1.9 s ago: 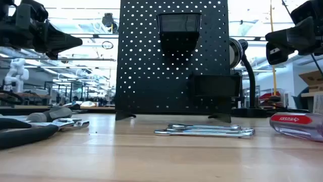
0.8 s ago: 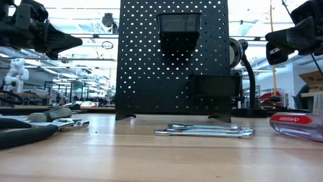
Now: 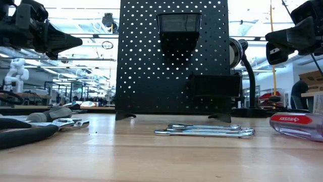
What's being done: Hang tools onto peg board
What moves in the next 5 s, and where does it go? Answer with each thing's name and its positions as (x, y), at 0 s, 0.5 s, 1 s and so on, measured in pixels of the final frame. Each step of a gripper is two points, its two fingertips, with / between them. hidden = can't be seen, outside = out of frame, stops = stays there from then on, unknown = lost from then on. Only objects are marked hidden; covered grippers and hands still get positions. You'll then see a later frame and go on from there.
red and clear handled screwdriver: (310, 127) (310, 127) (310, 127) (310, 127) (310, 127) (310, 127) (310, 127) (309, 128) (301, 129) (299, 128) (308, 125)
left gripper: (82, 41)/(81, 43) (82, 41)/(81, 43) (80, 25)/(79, 27) (79, 16)/(78, 18) (81, 31)/(80, 33) (82, 40)/(81, 42) stops
right gripper: (265, 36)/(267, 38) (265, 36)/(267, 38) (262, 25)/(264, 27) (260, 18)/(262, 20) outside outside (302, 87)/(322, 86) (297, 119)/(322, 121) (288, 127)/(322, 129) (286, 125)/(322, 127) (296, 118)/(322, 120)

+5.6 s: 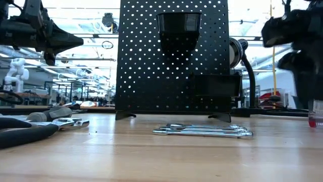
red and clear handled screwdriver: (318, 120) (319, 120) (319, 120) (318, 118) (309, 109) (300, 88) (292, 65) (283, 44) (275, 37) (245, 22) (216, 7)
left gripper: (83, 41)/(82, 43) (83, 41)/(82, 43) (83, 41)/(82, 43) (83, 41)/(82, 43) (83, 41)/(82, 43) (83, 39)/(82, 41) (83, 37)/(81, 39) (82, 32)/(81, 34) (80, 18)/(79, 20) outside outside
right gripper: (308, 109)/(322, 111) (313, 114)/(322, 115) (319, 118)/(322, 119) (322, 119)/(322, 120) (322, 109)/(322, 111) (319, 90)/(321, 91) (315, 69)/(318, 68) (311, 51)/(313, 50) (309, 45)/(297, 50) outside outside

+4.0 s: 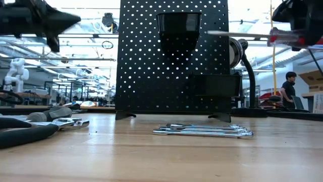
red and clear handled screwdriver: (275, 37) (245, 22) (216, 7) hidden hidden hidden hidden (203, 2) (208, 4) (213, 1) hidden
left gripper: (80, 18)/(79, 20) outside outside outside outside outside outside outside outside (155, 21)/(162, 1) (156, 16)/(159, 4)

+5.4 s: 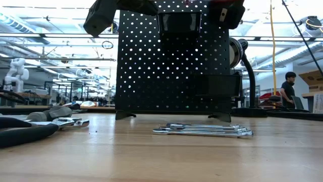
left gripper: (156, 12)/(156, 6) (161, 6)/(160, 2) (166, 7)/(164, 2) outside outside outside outside outside outside outside outside

